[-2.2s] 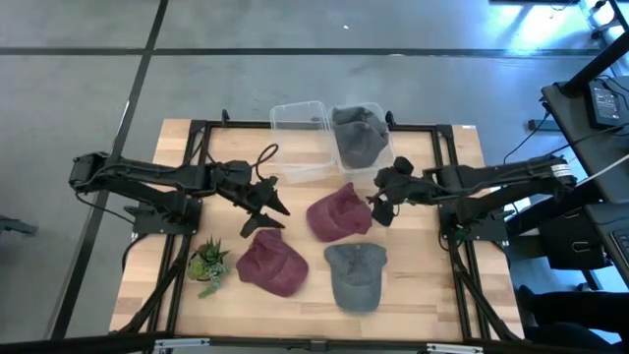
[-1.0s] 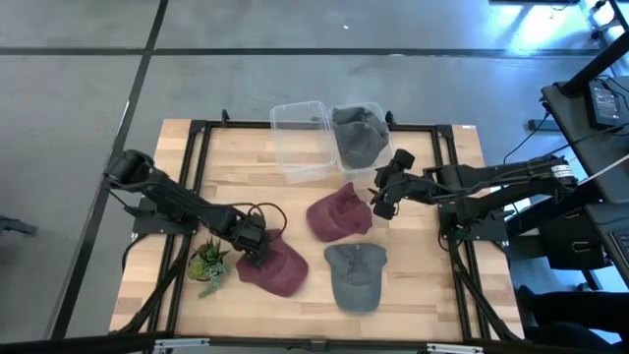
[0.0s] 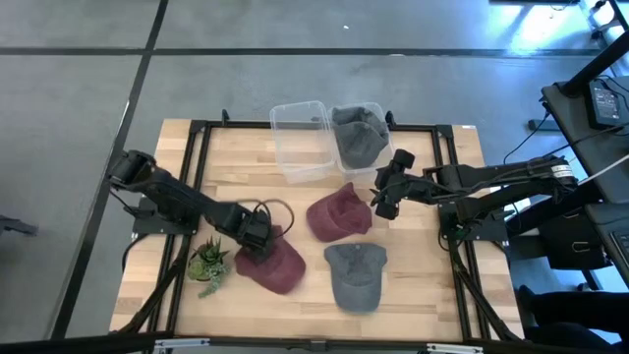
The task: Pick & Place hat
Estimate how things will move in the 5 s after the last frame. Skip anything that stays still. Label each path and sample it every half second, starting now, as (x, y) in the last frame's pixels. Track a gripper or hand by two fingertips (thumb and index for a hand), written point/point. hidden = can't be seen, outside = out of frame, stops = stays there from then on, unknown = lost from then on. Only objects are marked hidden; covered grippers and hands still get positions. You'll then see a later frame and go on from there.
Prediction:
maroon cap: (271, 261) (285, 214) (299, 167) (308, 136) (309, 129) (308, 124) (308, 133) (305, 132) (302, 130) stops
human hand: outside outside outside outside outside outside (262, 342)/(250, 349) (260, 336)/(249, 345) (257, 332)/(246, 341) (253, 333)/(244, 338) (249, 335)/(241, 337)
robot's left gripper: (256, 241)/(257, 243) (278, 200)/(279, 202) (288, 143)/(288, 146) (300, 105)/(300, 107) (293, 96)/(293, 98) (297, 101)/(297, 104) (301, 107)/(301, 109) (297, 106)/(296, 108) (290, 110)/(289, 112) (292, 103)/(291, 108) (292, 99)/(289, 110)

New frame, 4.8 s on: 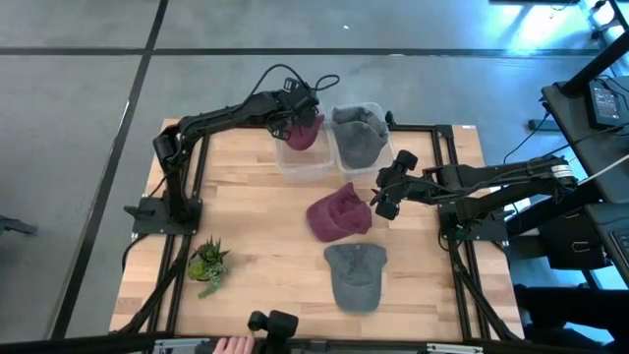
maroon cap: (339, 214) (339, 214) (339, 214) (339, 214) (339, 214) (339, 214) (337, 215) (339, 216) (347, 218) (355, 220) (343, 222)
robot's left gripper: (293, 102)/(291, 109) (290, 95)/(287, 108) (288, 91)/(291, 106) (310, 142)/(312, 156) (314, 166)/(316, 181) (311, 170)/(313, 185) (311, 171)/(313, 186) (312, 172)/(313, 187) (321, 167)/(322, 183) (321, 171)/(322, 187) (320, 174)/(320, 192)
robot's right gripper: (373, 189)/(380, 171) (375, 189)/(382, 172) (374, 192)/(381, 174) (377, 202)/(388, 189) (364, 229)/(373, 218) (362, 230)/(371, 221) (358, 226)/(362, 220) (360, 222)/(360, 222) (365, 216)/(365, 216) (362, 212)/(362, 212) (350, 209)/(350, 209)

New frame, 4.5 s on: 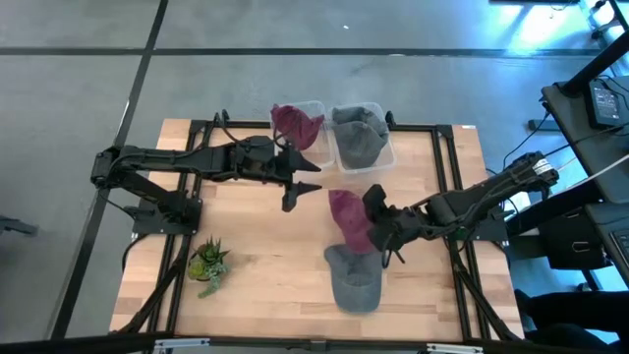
maroon cap: (355, 220) (343, 222) (332, 224) (318, 224) (316, 221) (314, 215) (314, 213) (308, 198) (306, 153) (304, 144) (303, 136)
human hand: outside outside outside outside outside outside outside outside outside (239, 346)/(231, 338) (254, 342)/(240, 336)
robot's left gripper: (321, 171)/(322, 187) (320, 174)/(320, 192) (318, 189)/(313, 209) (317, 195)/(311, 213) (316, 202)/(310, 220) (314, 207)/(310, 218) (310, 208)/(310, 208) (306, 194)/(306, 194) (302, 145)/(302, 145) (305, 124)/(305, 124) (308, 112)/(308, 112)
robot's right gripper: (362, 212)/(362, 212) (350, 209)/(350, 209) (339, 217)/(339, 217) (328, 214)/(327, 213) (324, 210)/(323, 210) (325, 206)/(325, 205) (327, 204)/(327, 204) (337, 212)/(335, 204) (360, 208)/(360, 193) (362, 207)/(363, 191) (364, 200)/(365, 184)

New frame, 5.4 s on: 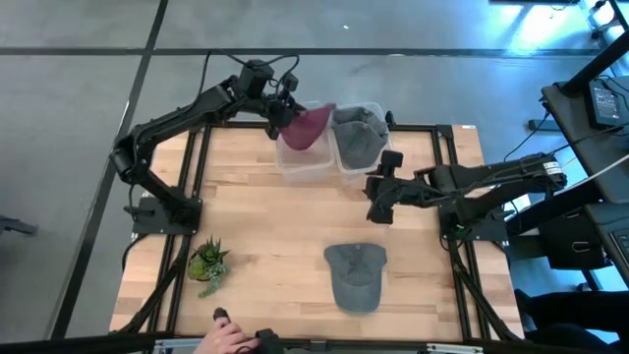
maroon cap: (306, 127) (306, 131) (306, 140) (304, 139) (304, 138) (305, 137) (304, 137) (303, 137) stops
human hand: (259, 340)/(245, 335) (258, 348)/(242, 343) (239, 351)/(228, 347) (254, 347)/(239, 344) (257, 342)/(244, 338) (255, 336)/(245, 332) (252, 332)/(243, 328) (243, 334)/(235, 329) (239, 335)/(230, 330) (231, 335)/(222, 329) (219, 336)/(211, 329)
robot's left gripper: (307, 111)/(307, 111) (304, 118)/(304, 118) (309, 124)/(309, 124) (305, 123)/(305, 123) (304, 122)/(304, 123) (304, 125)/(303, 127) (304, 114)/(302, 123) (300, 110)/(298, 120) (297, 108)/(295, 118) (292, 114)/(290, 124) (285, 104)/(284, 115)

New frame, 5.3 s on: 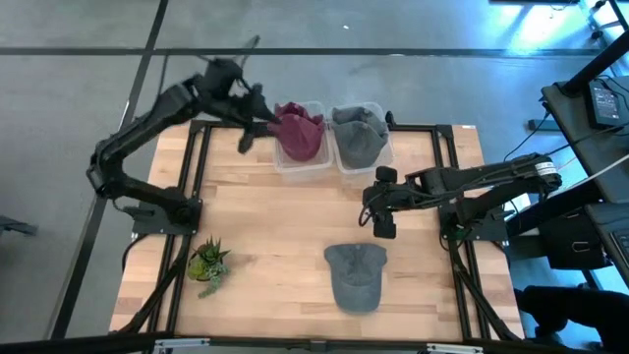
gray cap: (356, 276) (356, 276) (356, 276) (356, 276) (351, 249) (342, 204) (346, 168) (360, 135) (362, 136) (361, 146) (361, 147)
robot's left gripper: (282, 124)/(280, 135) (282, 160)/(279, 172) (279, 182)/(275, 194) (279, 189)/(275, 201) stops
robot's right gripper: (366, 213)/(367, 198) (357, 231)/(358, 217) (356, 254)/(356, 241) (357, 253)/(357, 248) (357, 247)/(357, 244) (353, 213)/(353, 209) (360, 157)/(362, 153) (378, 117)/(380, 113) (370, 125)/(372, 122) (367, 144)/(368, 140) (360, 153)/(361, 149)

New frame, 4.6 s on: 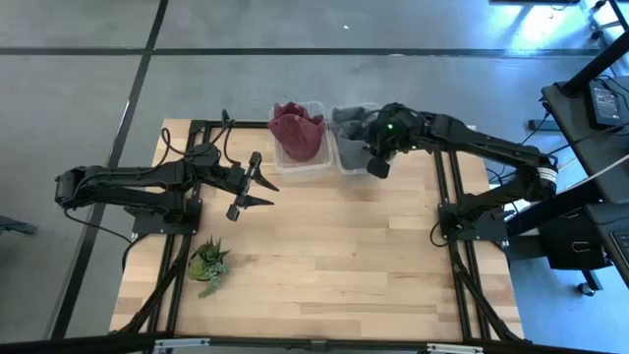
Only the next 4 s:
robot's left gripper: (279, 191)/(275, 203) (279, 192)/(275, 204) (277, 186)/(273, 197) (268, 166)/(265, 176) (253, 165)/(251, 174) (252, 182)/(250, 192) (247, 176)/(246, 186) (248, 174)/(248, 183) (247, 171)/(249, 180)
robot's right gripper: (365, 147)/(366, 143) (360, 153)/(361, 148) (372, 145)/(378, 131) (383, 184)/(386, 170) (396, 187)/(398, 173) (403, 190)/(405, 176) (403, 191)/(405, 177) (395, 185)/(399, 171) (395, 182)/(400, 169)

